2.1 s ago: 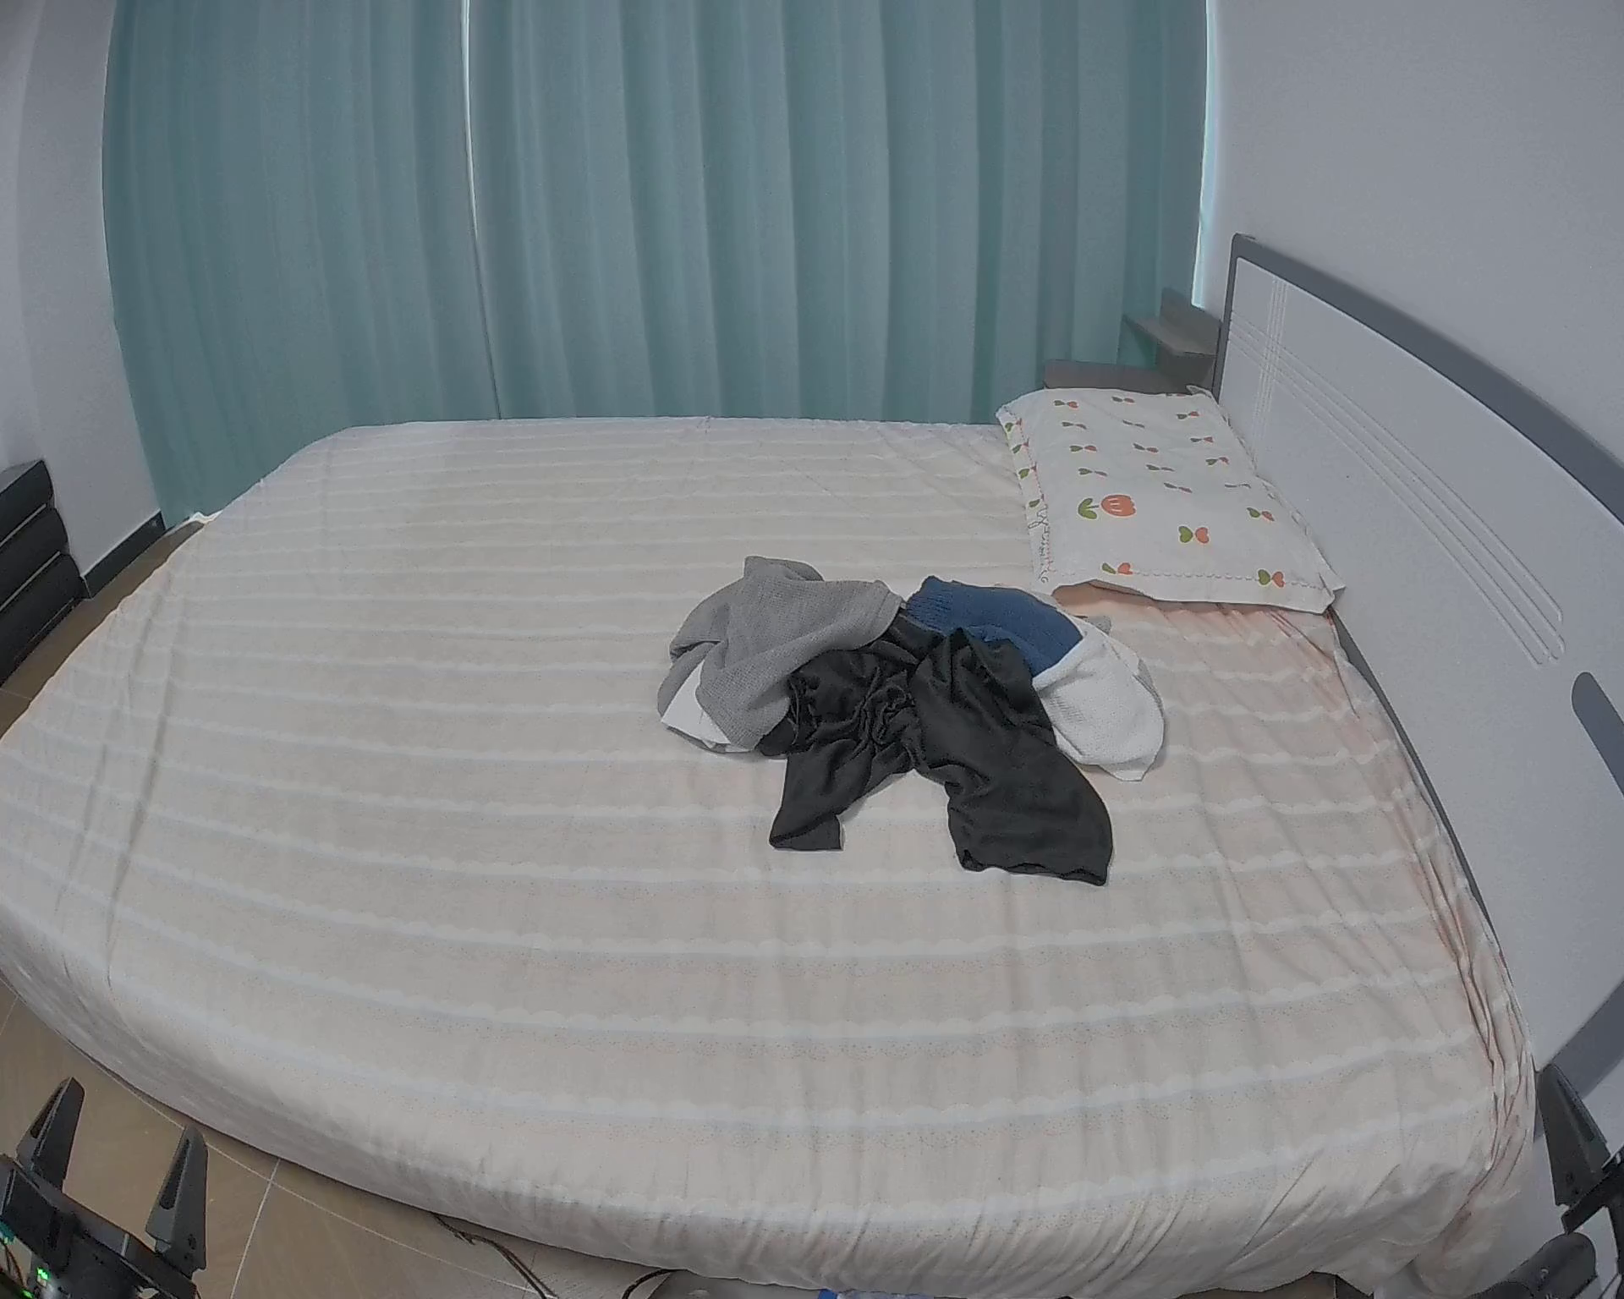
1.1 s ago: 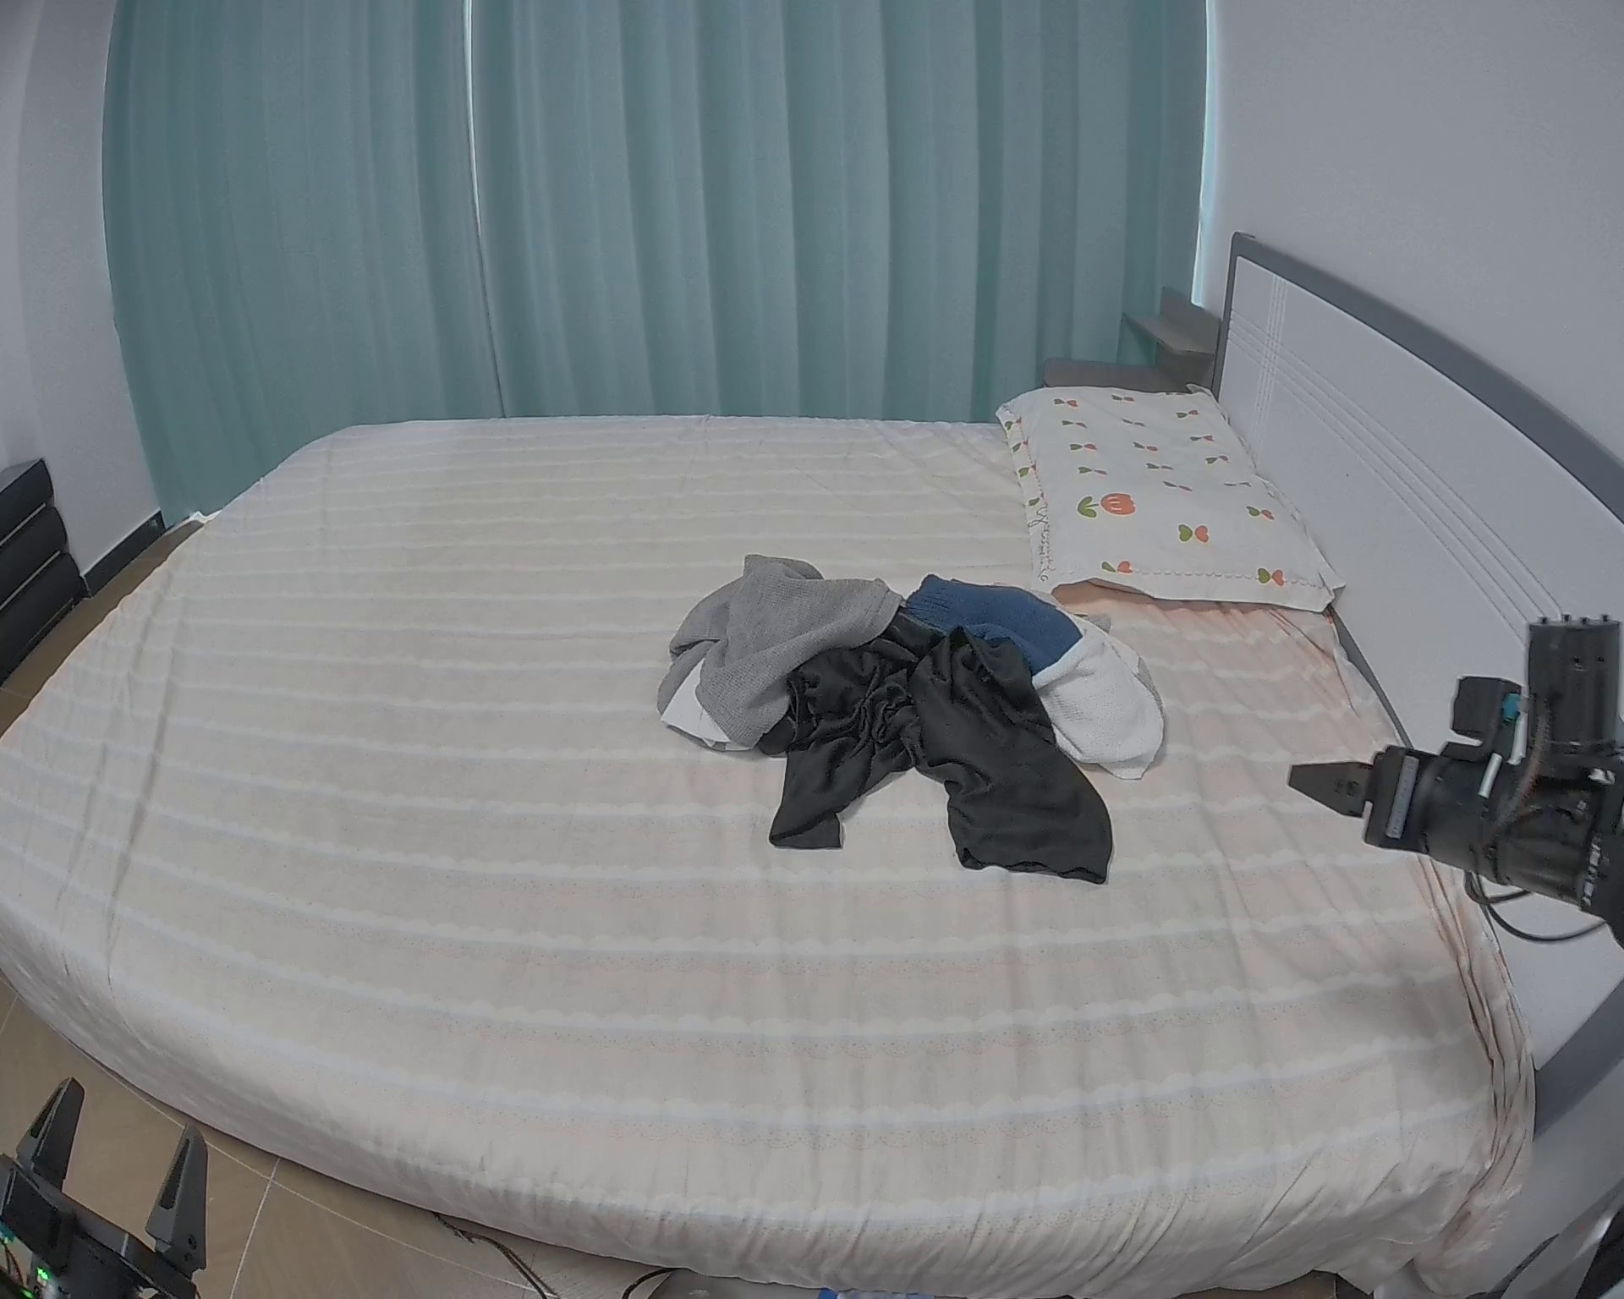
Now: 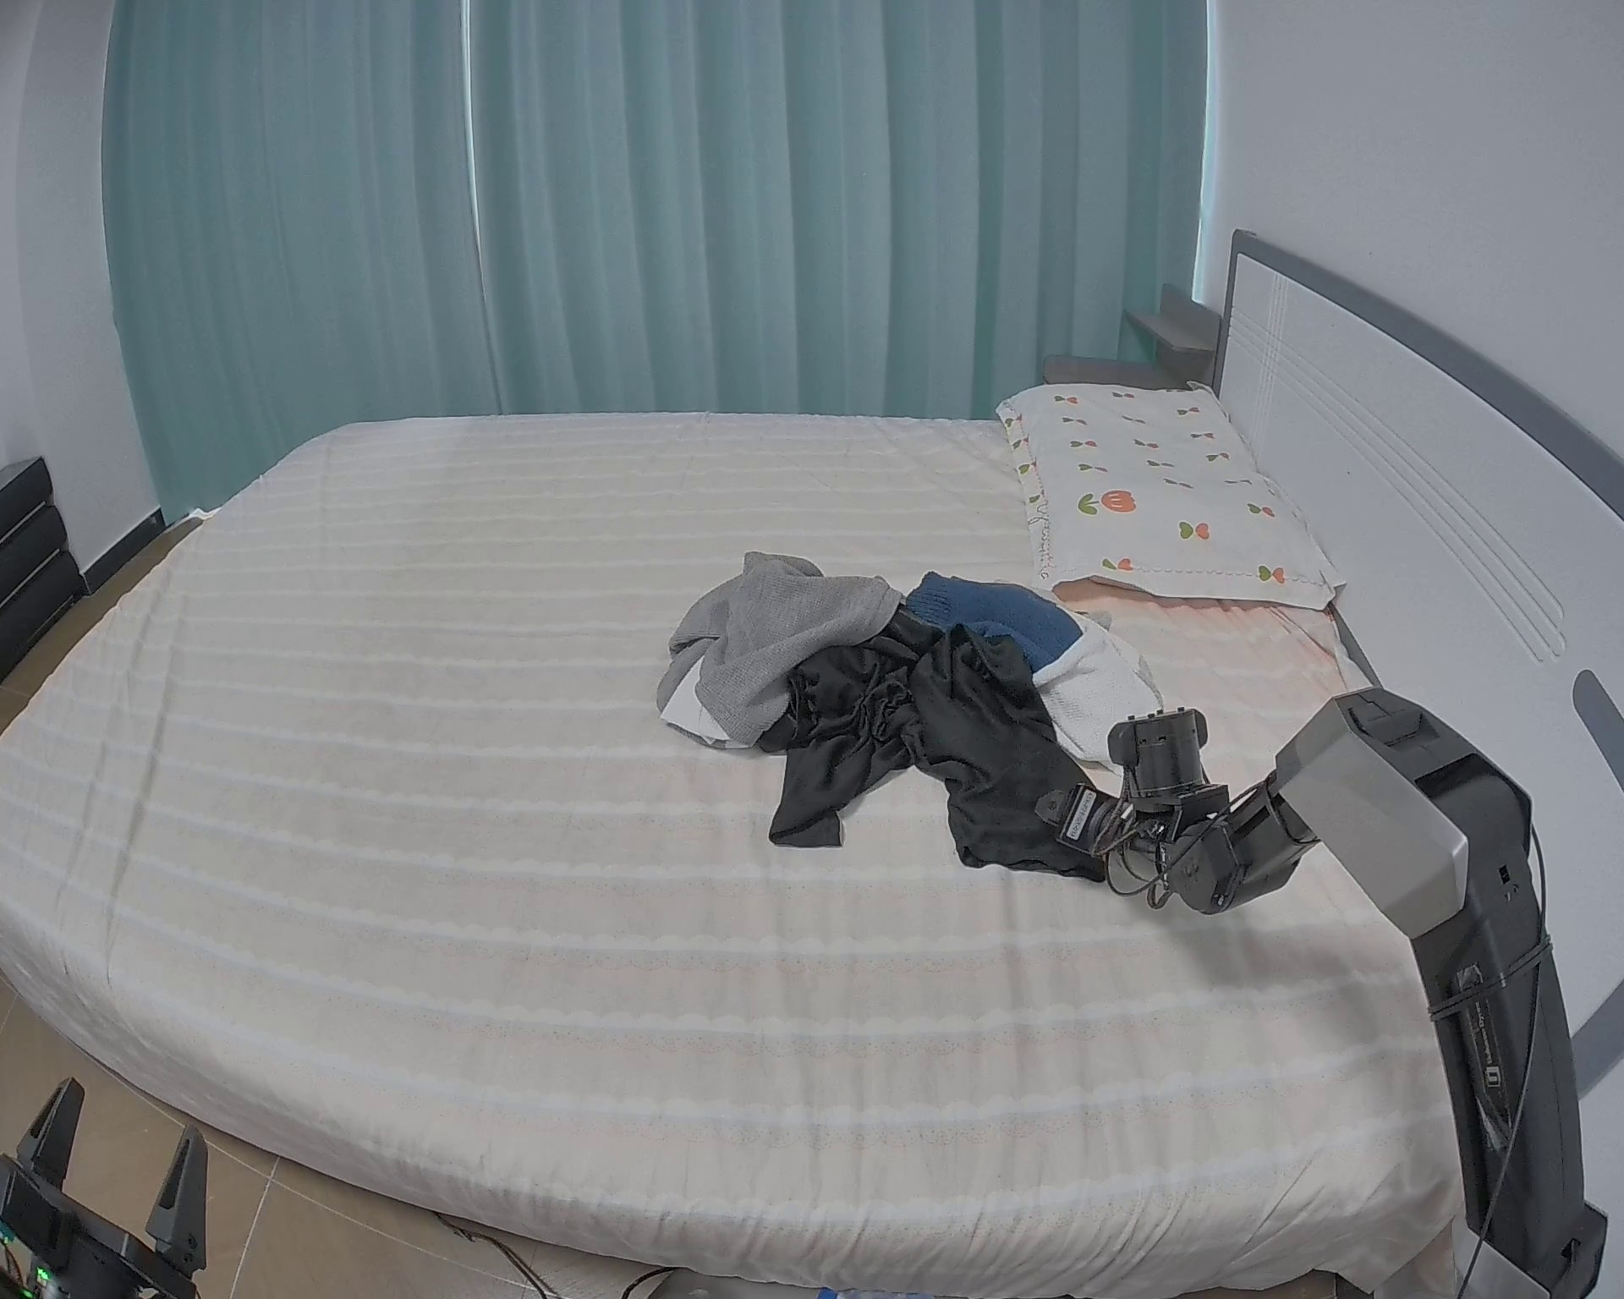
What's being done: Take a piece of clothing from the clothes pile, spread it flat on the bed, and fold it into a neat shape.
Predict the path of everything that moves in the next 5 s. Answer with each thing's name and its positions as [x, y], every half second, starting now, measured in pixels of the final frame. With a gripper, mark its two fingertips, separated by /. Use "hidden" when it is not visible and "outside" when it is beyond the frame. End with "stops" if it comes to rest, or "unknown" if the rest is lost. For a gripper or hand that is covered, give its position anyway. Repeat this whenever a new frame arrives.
black T-shirt: [944, 746] [944, 746] [941, 745] [949, 752] [979, 774] [1025, 779] [1034, 778] [1044, 777] [1054, 774] [1064, 770] [1068, 731]
robot's left gripper: [81, 1085]/[195, 1132] [81, 1085]/[195, 1132] [81, 1085]/[195, 1132] [83, 1084]/[198, 1133] [48, 1041]/[151, 1087] [108, 864]/[214, 901] [411, 825]/[544, 838] [711, 891]/[842, 905] [786, 885]/[904, 884] [821, 878]/[842, 874] [766, 721]/[774, 717]
robot's right gripper: [1048, 795]/[1131, 832] [1054, 808]/[1096, 827] [1064, 832]/[1068, 834] [1088, 811]/[1092, 815] [1172, 681]/[1174, 685] [1198, 588]/[1200, 593] [1204, 534]/[1206, 540] [1184, 510]/[1187, 516] [1195, 480]/[1197, 486] [1236, 453]/[1238, 460] [1238, 377]/[1241, 383]

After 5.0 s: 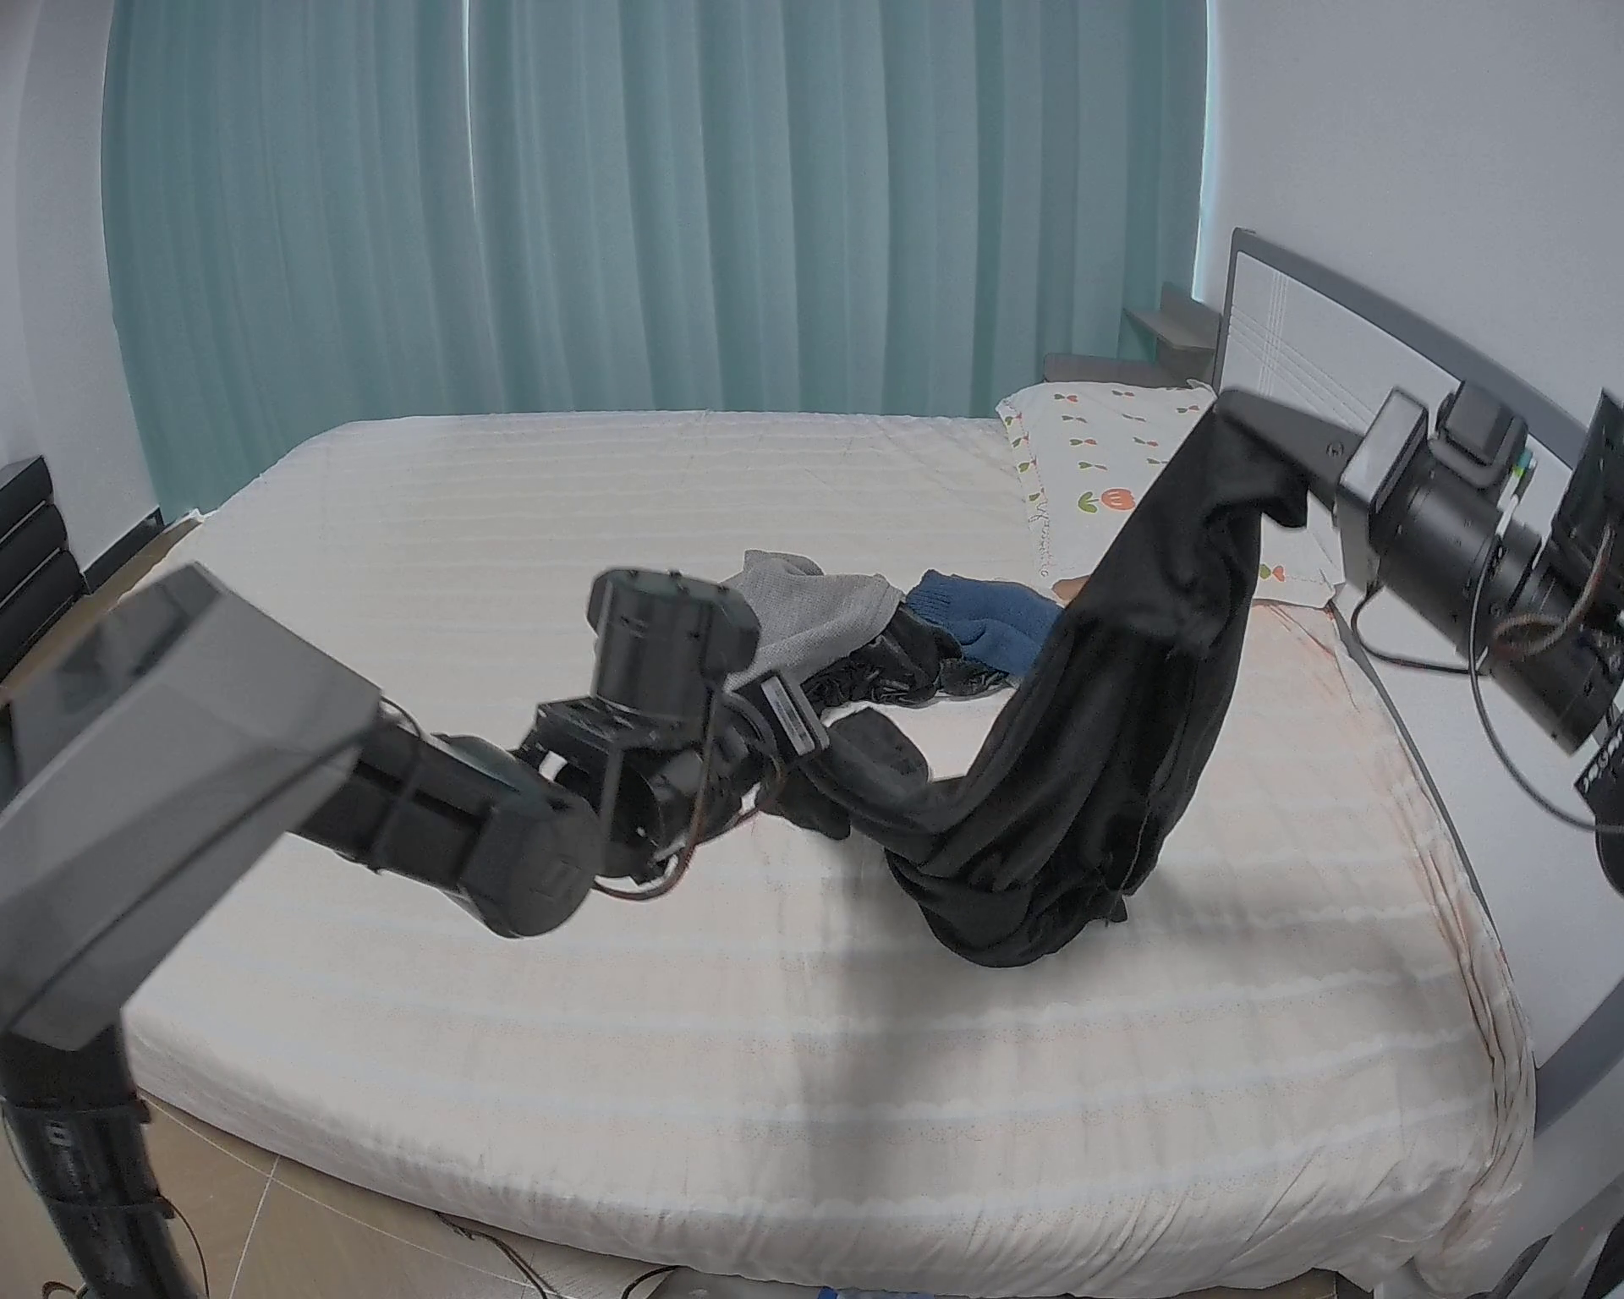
black T-shirt: [1068, 731] [1000, 785] [950, 859] [924, 874] [919, 869] [931, 857] [944, 850] [952, 858] [955, 866] [958, 874] [968, 880]
robot's left gripper: [766, 721]/[774, 717] [695, 643]/[703, 635] [635, 854]/[643, 847] [623, 835]/[629, 827] [597, 831]/[602, 822] [578, 802]/[583, 793] [571, 790]/[577, 781] [571, 790]/[577, 781] [567, 791]/[573, 782] [566, 792]/[572, 783] [565, 816]/[570, 807]
robot's right gripper: [1238, 377]/[1241, 383] [1243, 420]/[1245, 426] [1242, 701]/[1245, 706] [1205, 705]/[1208, 710] [1195, 717]/[1199, 722] [1222, 647]/[1224, 652] [1226, 635]/[1229, 640] [1228, 625]/[1230, 631] [1224, 620]/[1226, 626] [1220, 622]/[1222, 627] [1223, 639]/[1225, 644]

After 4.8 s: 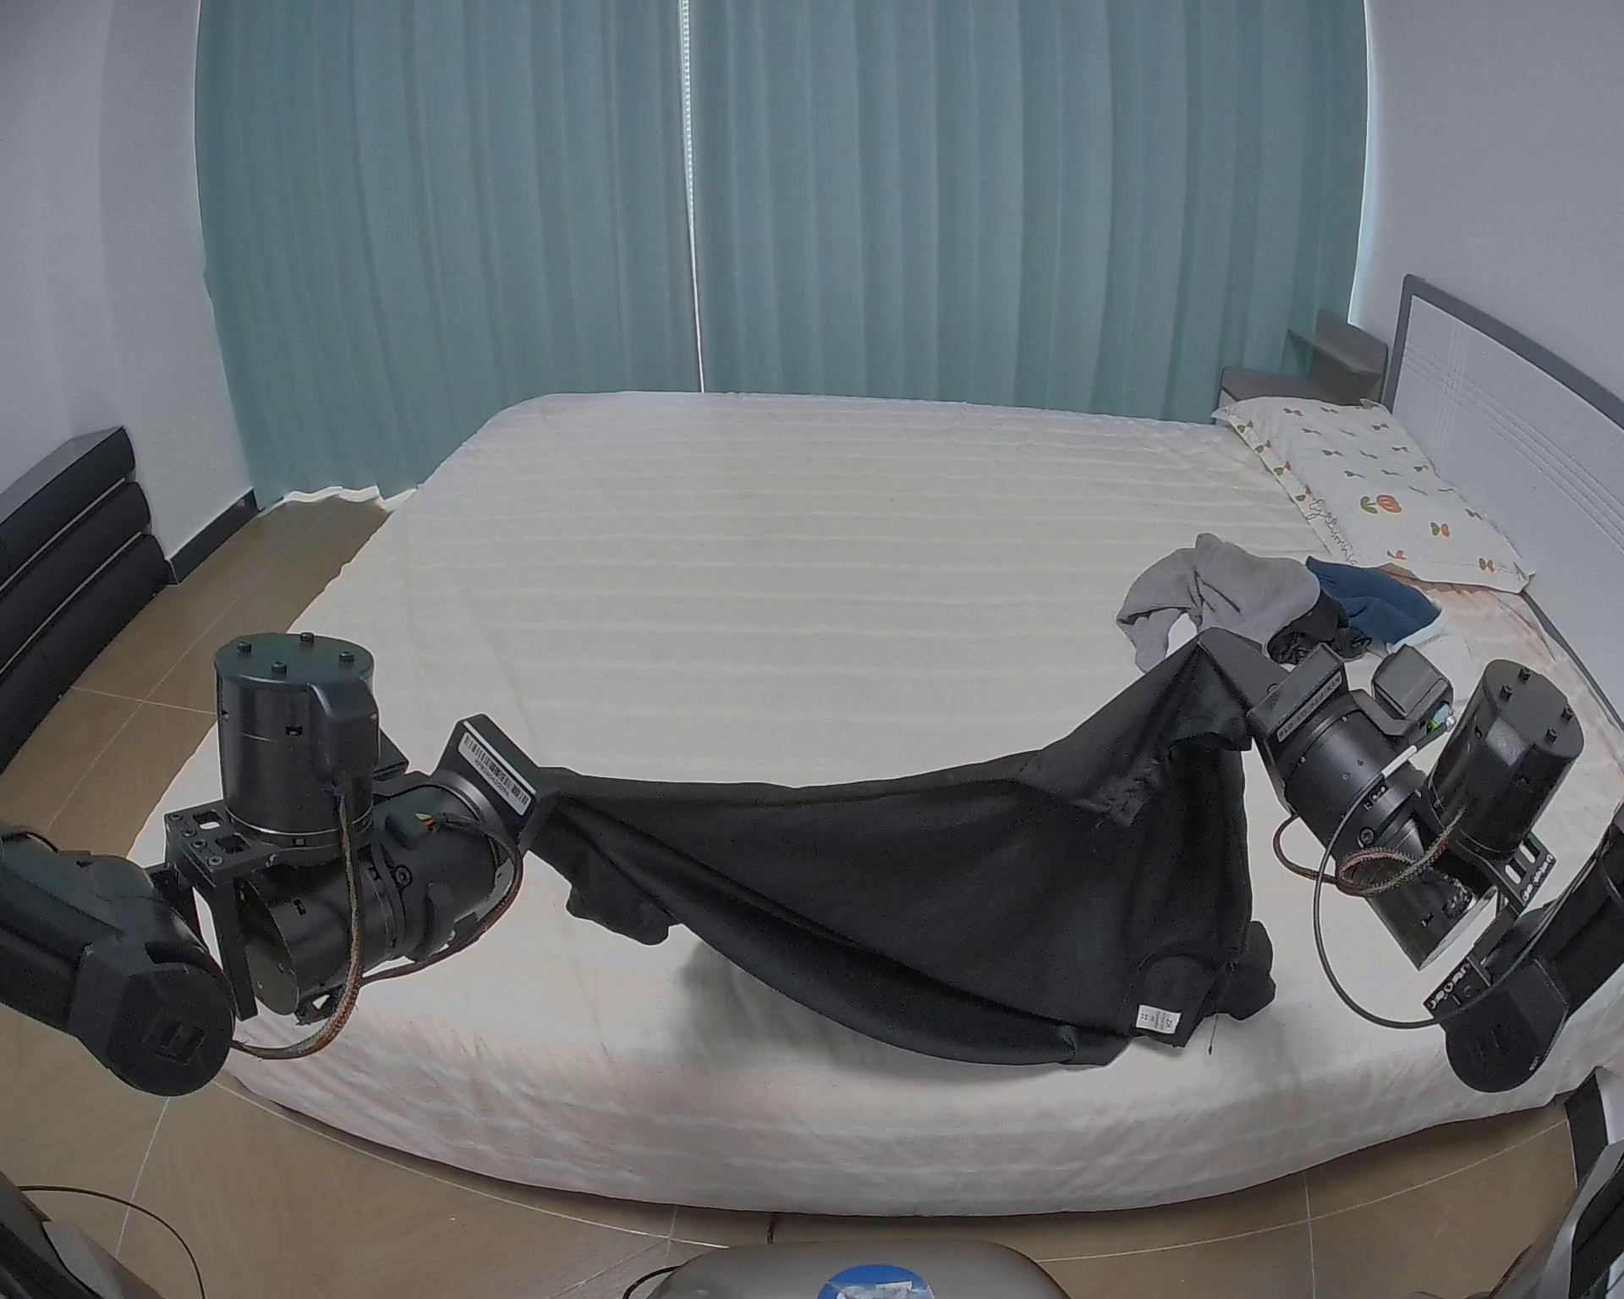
black T-shirt: [962, 878] [978, 884] [995, 835] [1016, 701] [997, 747] [969, 836] [946, 920] [942, 962] stops
robot's left gripper: [567, 795]/[572, 786] [590, 838]/[596, 830] [577, 810]/[583, 801] [531, 599]/[537, 586] [601, 624]/[606, 615] [675, 689]/[680, 681] [717, 746]/[722, 737] [687, 830]/[747, 739] [654, 789]/[734, 716] [646, 773]/[724, 705] [623, 847]/[704, 784]
robot's right gripper: [1219, 626]/[1222, 631] [1240, 674]/[1243, 679] [1392, 596]/[1394, 601] [1538, 196]/[1539, 205] [1352, 256]/[1355, 263] [1228, 406]/[1231, 411] [1158, 582]/[1162, 585] [1123, 658]/[1188, 716] [1163, 645]/[1224, 707] [1163, 664]/[1222, 726] [1135, 725]/[1196, 782]

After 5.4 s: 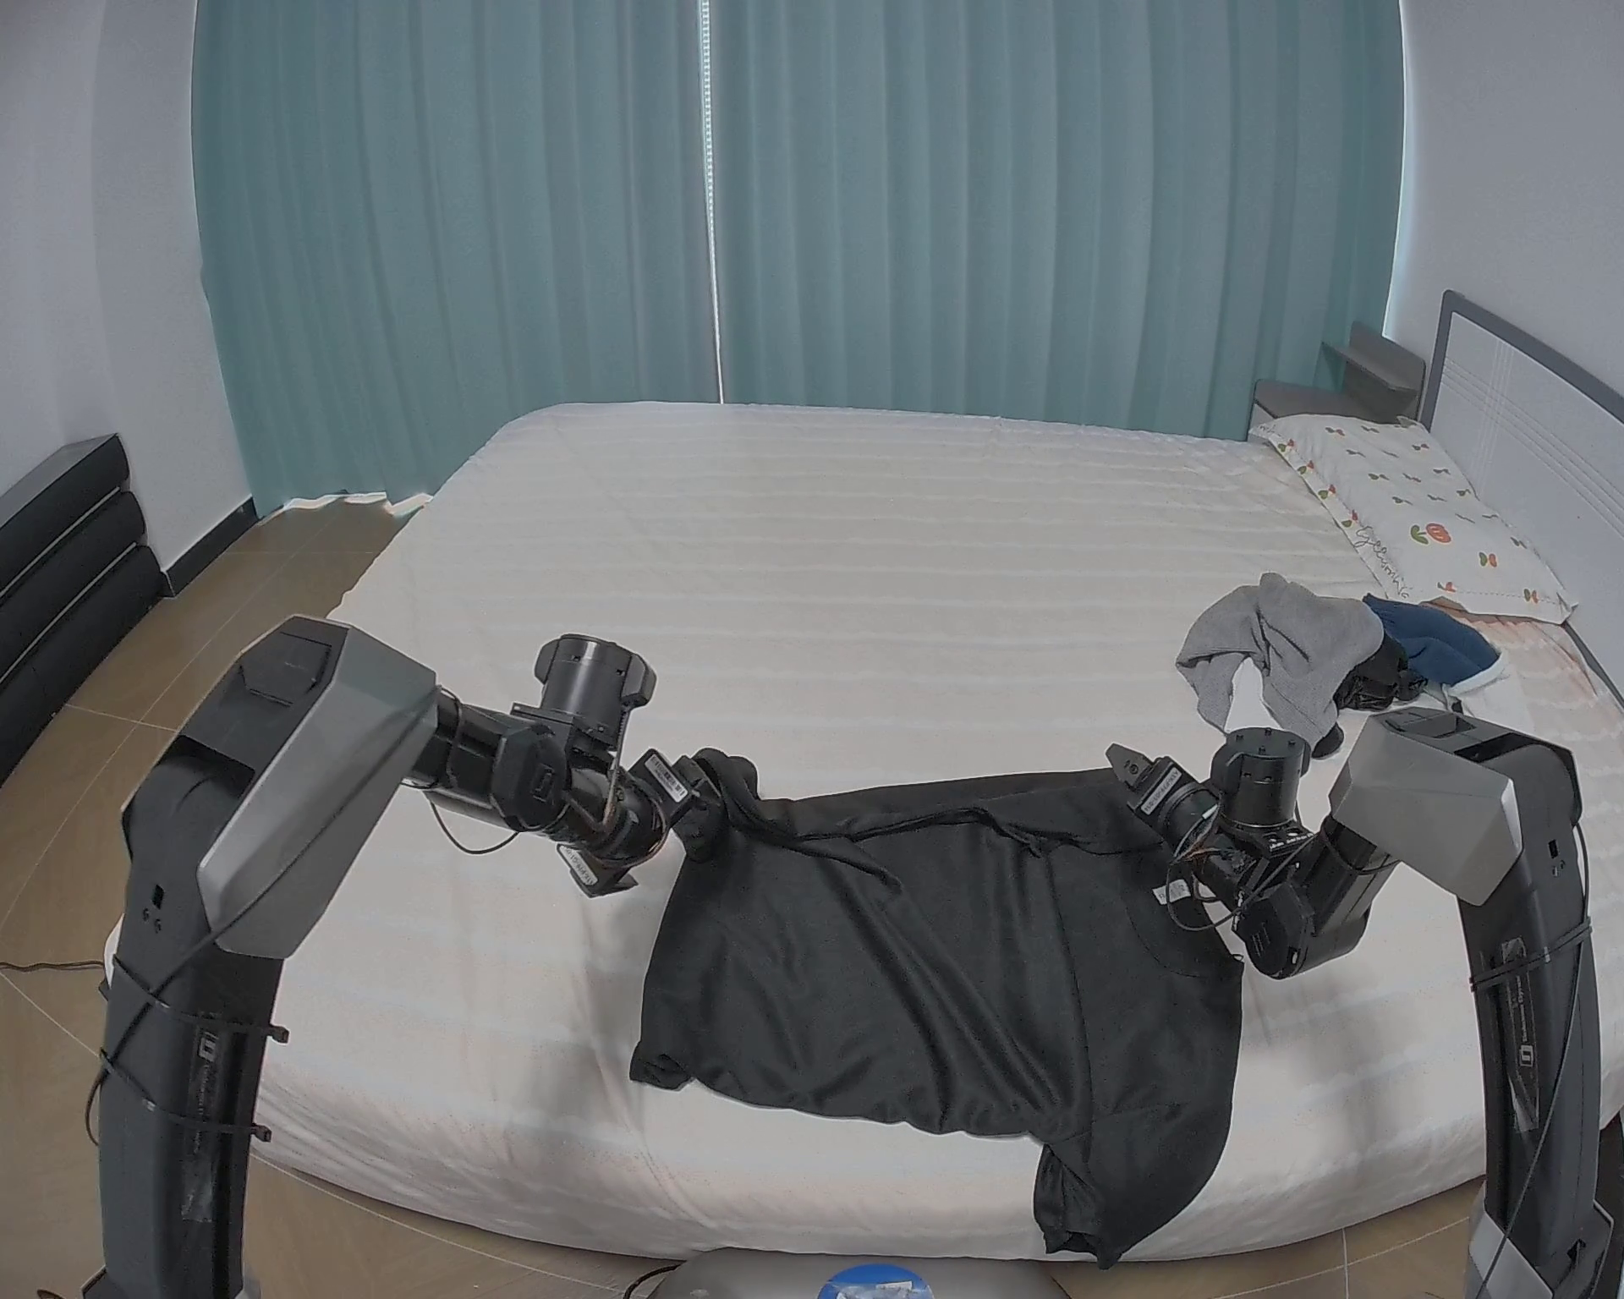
robot's left gripper: [632, 878]/[710, 802] [596, 905]/[668, 820] [584, 896]/[637, 798] [577, 909]/[630, 811] stops
robot's right gripper: [1119, 741]/[1182, 796] [1098, 774]/[1164, 828] [1077, 772]/[1142, 830] [1109, 763]/[1112, 766] [1112, 639]/[1115, 642] [1085, 666]/[1136, 716] [1133, 704]/[1192, 759] [1116, 753]/[1174, 789] [1178, 682]/[1181, 684] [1149, 701]/[1189, 728] [1115, 747]/[1176, 787]

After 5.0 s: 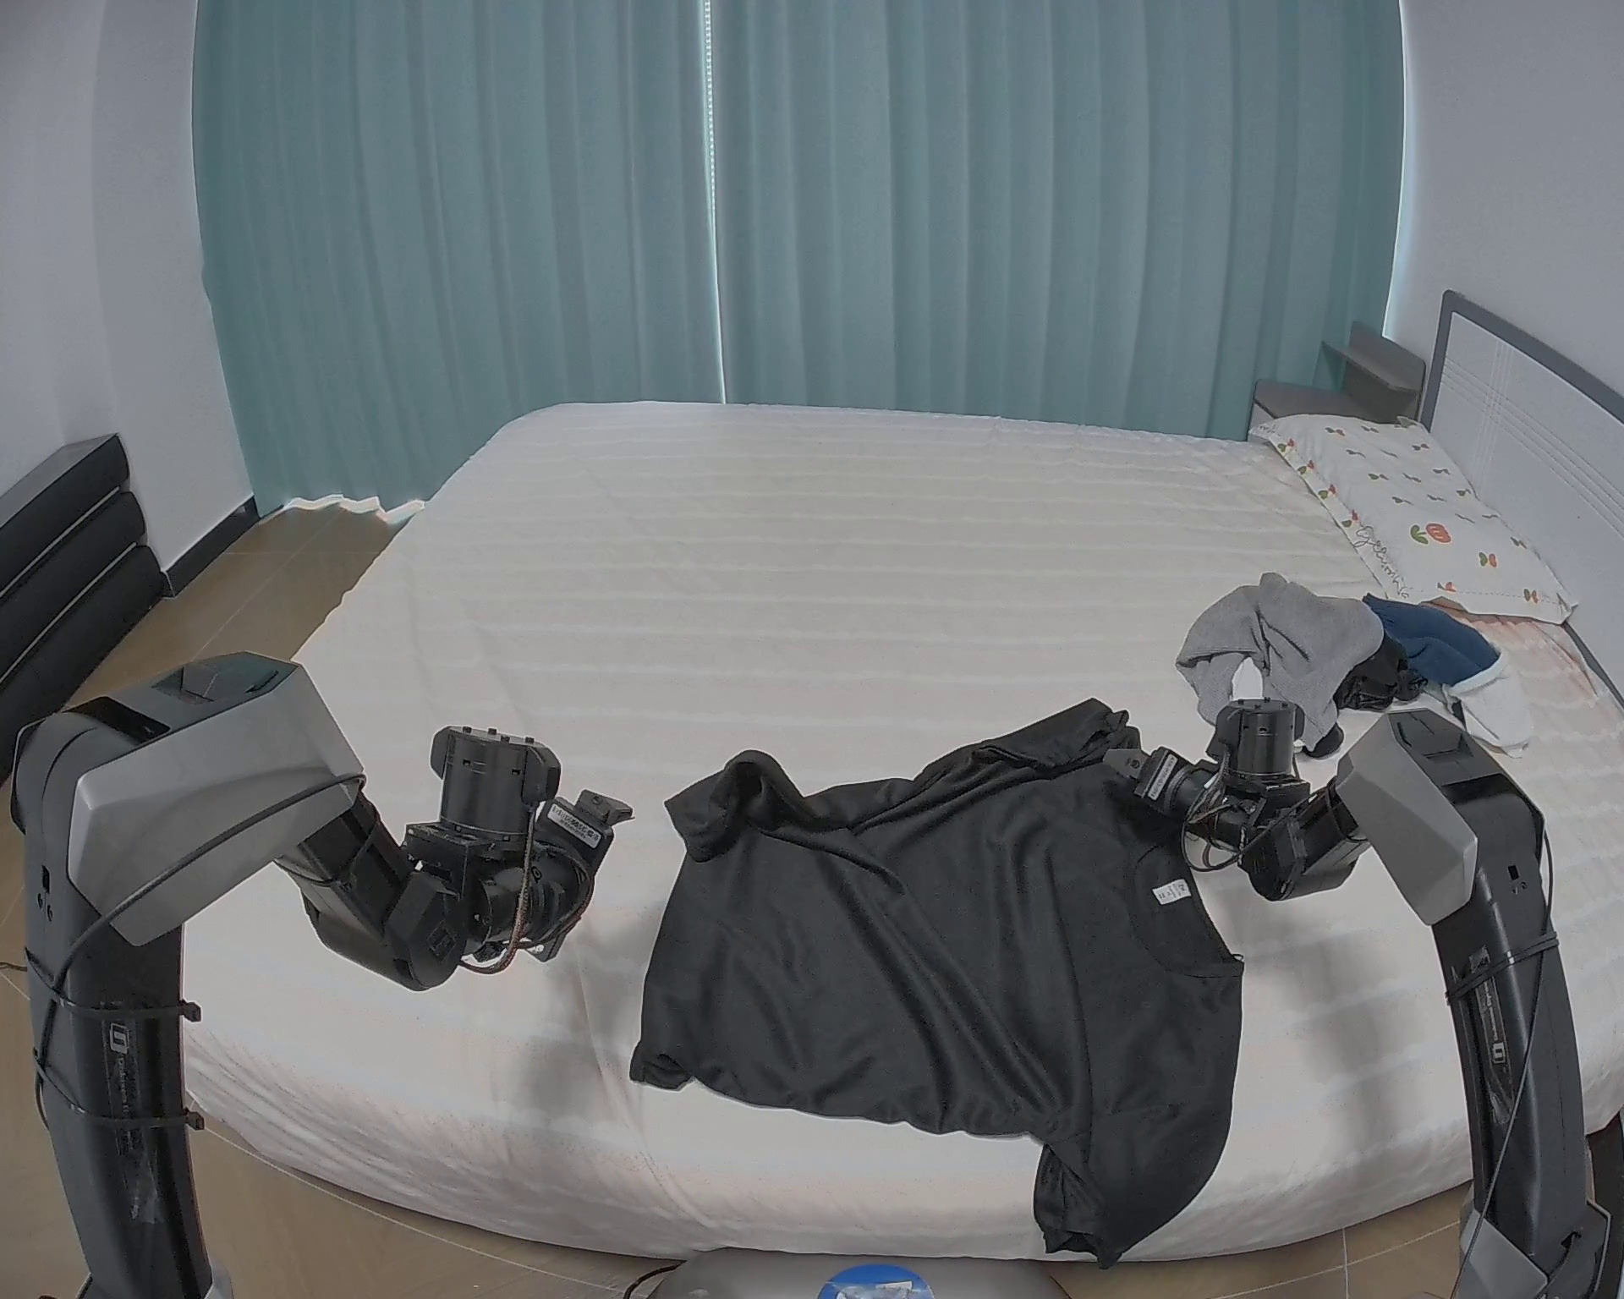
black T-shirt: [959, 944] [960, 940] [961, 935] [962, 931] [959, 921] [955, 910] [954, 903] [933, 905] stops
robot's left gripper: [575, 914]/[625, 815] [575, 915]/[625, 816] [575, 915]/[625, 817] [576, 917]/[626, 819] [575, 924]/[627, 825] [594, 956]/[651, 856] [592, 996]/[655, 897] [582, 1033]/[663, 950] [625, 1045]/[720, 977] [653, 1034]/[751, 973] [613, 1007]/[710, 950]
robot's right gripper: [1115, 747]/[1176, 787] [1166, 734]/[1169, 737] [1184, 684]/[1187, 686] [1156, 693]/[1219, 739] [1189, 757]/[1247, 818] [1207, 845]/[1249, 920] [1203, 916]/[1241, 992] [1192, 941]/[1233, 1014] [1185, 949]/[1229, 1020] stops

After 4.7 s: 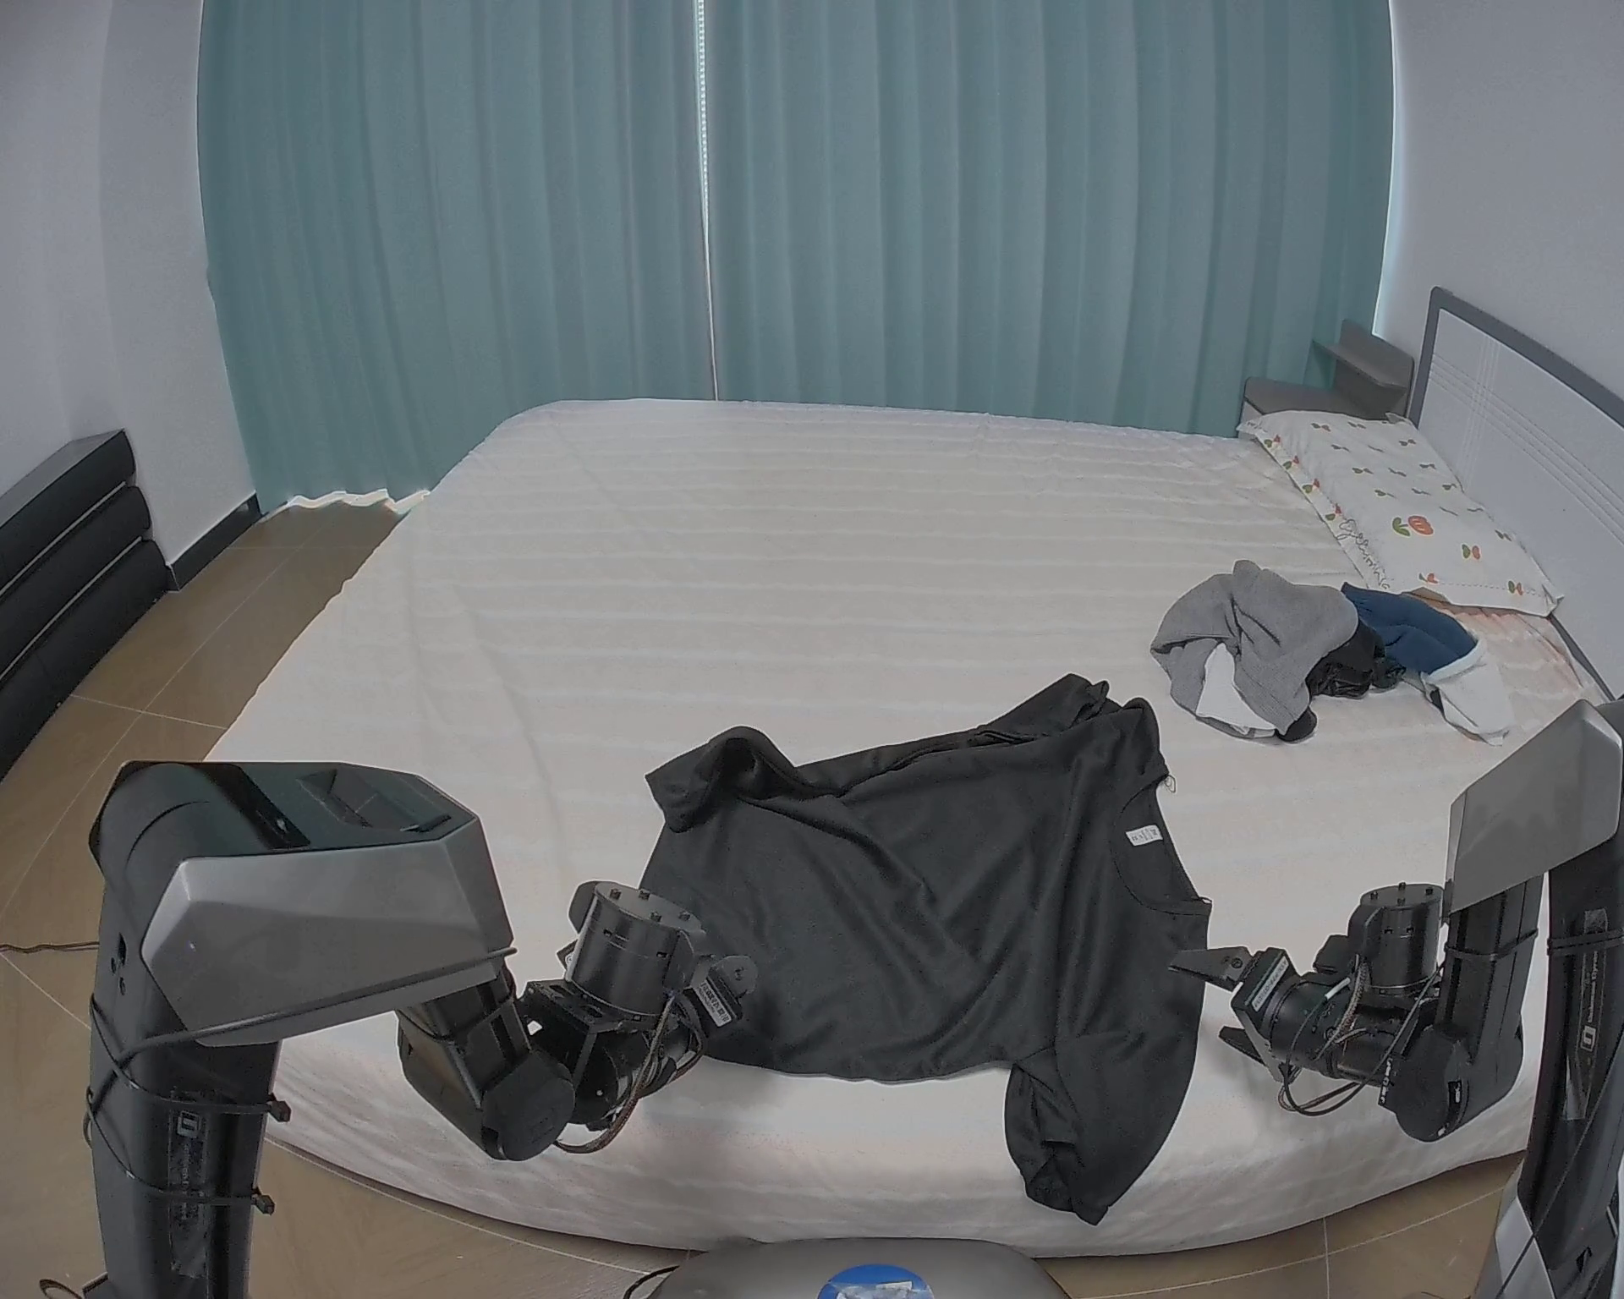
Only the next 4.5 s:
robot's left gripper: [644, 1026]/[743, 968] [571, 991]/[668, 933] [522, 979]/[625, 928] [527, 1016]/[624, 962] [550, 1005]/[624, 929] [566, 973]/[602, 940] [569, 969]/[574, 965] [567, 988]/[572, 985] [565, 1014]/[570, 1011] [601, 1087]/[607, 1085]
robot's right gripper: [1181, 951]/[1226, 1021] [1179, 957]/[1225, 1025] [1179, 960]/[1226, 1027] [1179, 962]/[1226, 1028] [1178, 964]/[1226, 1030] [1175, 967]/[1224, 1032] [1163, 976]/[1225, 1028] [1141, 978]/[1196, 1014] [1242, 1002]/[1245, 1005] [1310, 988]/[1314, 989]

